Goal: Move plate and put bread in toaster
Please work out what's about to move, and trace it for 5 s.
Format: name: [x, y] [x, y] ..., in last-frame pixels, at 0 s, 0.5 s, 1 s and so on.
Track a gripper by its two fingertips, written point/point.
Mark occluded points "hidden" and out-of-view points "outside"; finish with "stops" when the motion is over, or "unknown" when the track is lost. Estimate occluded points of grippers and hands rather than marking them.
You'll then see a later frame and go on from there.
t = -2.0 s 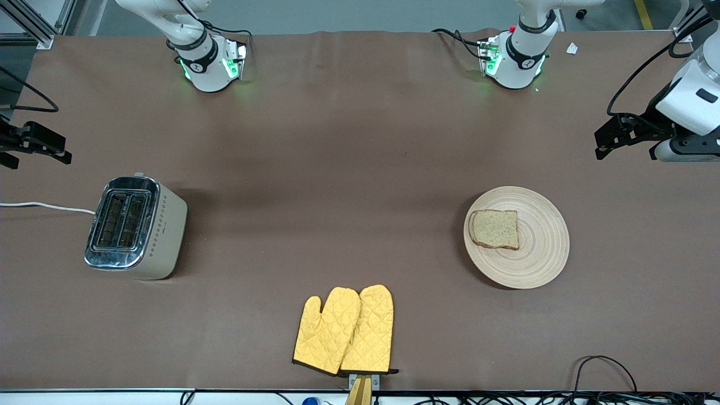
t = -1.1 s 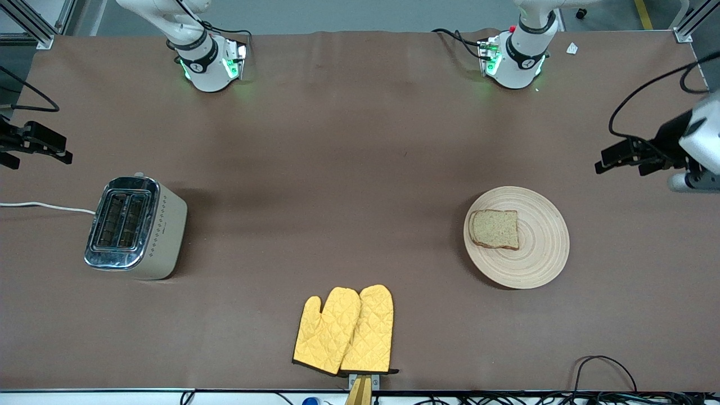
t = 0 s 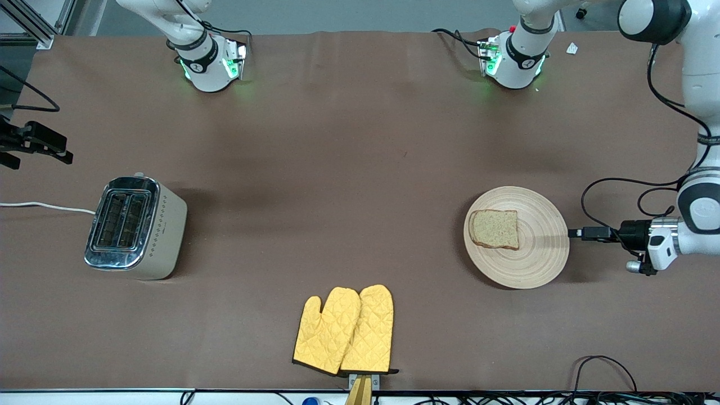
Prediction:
round wooden plate: [516, 237] [516, 237] [510, 236] [479, 230] [402, 244] [324, 242] [309, 237] [304, 233] stops
slice of bread: [495, 230] [495, 230] [489, 228] [458, 220] [381, 235] [304, 236] [291, 232] [287, 228] stops
robot's left gripper: [571, 233]/[584, 235] [558, 236]/[568, 241] [555, 239]/[558, 241] [526, 236]/[526, 237] [444, 250]/[445, 251] [364, 240]/[366, 241] [350, 234]/[352, 235] [340, 229]/[347, 231] [383, 245]/[399, 249] [464, 242]/[489, 248] [547, 213]/[582, 220]
robot's right gripper: [21, 165]/[70, 160] [21, 165]/[70, 160] [29, 166]/[78, 160] [73, 184]/[116, 180] [125, 212]/[164, 212] [163, 242]/[197, 246] [203, 252]/[235, 257] [229, 239]/[260, 244] [248, 227]/[278, 229] [247, 225]/[274, 227] [252, 224]/[269, 225]

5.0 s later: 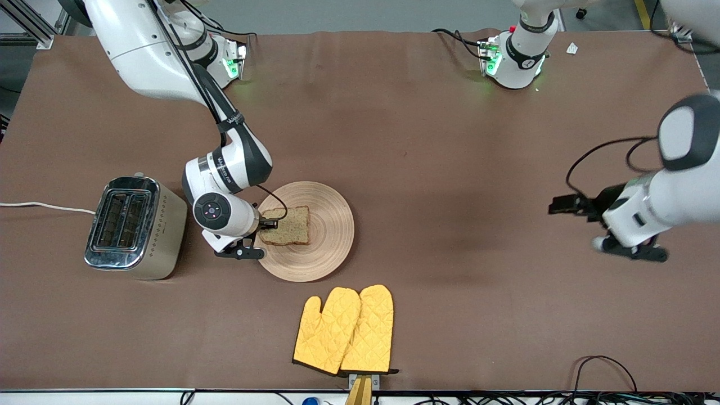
slice of bread: [286, 226] [286, 226] [286, 226] [286, 226] [286, 226] [286, 226] [286, 226] [286, 226] [284, 227] [265, 229] [217, 224]
robot's left gripper: [551, 209]/[588, 216] [589, 169]/[637, 173] [590, 168]/[639, 172] [598, 153]/[651, 157] [613, 151]/[666, 153] [612, 150]/[665, 152] [612, 151]/[664, 151] stops
robot's right gripper: [252, 224]/[269, 225] [254, 224]/[268, 225] [256, 224]/[268, 225] [259, 224]/[270, 225] [254, 226]/[266, 227] [256, 226]/[267, 227] [256, 226]/[267, 227] [262, 226]/[265, 226] [263, 227]/[264, 227] [246, 226]/[246, 226] [197, 211]/[198, 211]

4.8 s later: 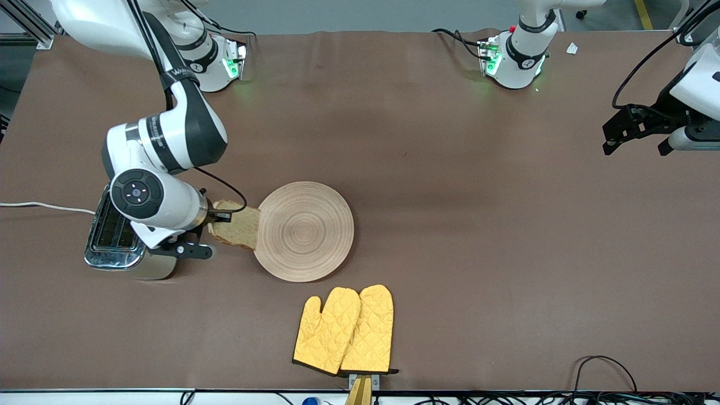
slice of bread: [234, 225] [185, 222] [140, 217] [98, 211] [105, 213] [107, 214] [111, 211] [116, 210] [116, 215] [118, 219] [121, 222]
robot's right gripper: [214, 217]/[215, 218] [162, 208]/[163, 208] [110, 204]/[111, 204] [71, 201]/[72, 201] [85, 207]/[87, 207] [87, 207]/[88, 207] [90, 201]/[91, 202] [94, 201]/[95, 201] [97, 208]/[100, 208] [91, 209]/[123, 216] [98, 194]/[143, 208]

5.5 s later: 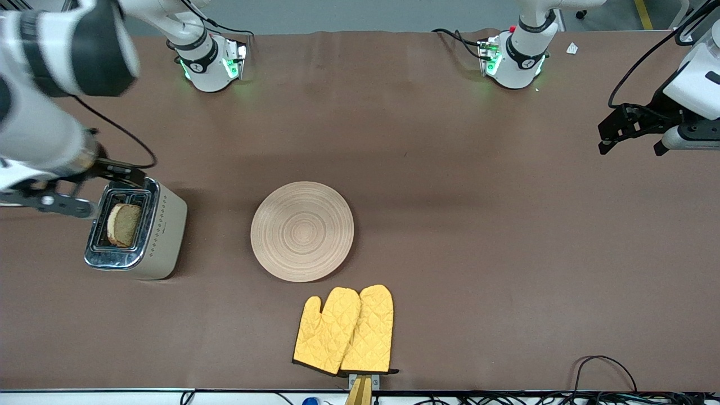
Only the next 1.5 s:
robot's right gripper: [86, 169]/[134, 181] [35, 172]/[83, 174] [37, 164]/[85, 164] [39, 164]/[84, 161]

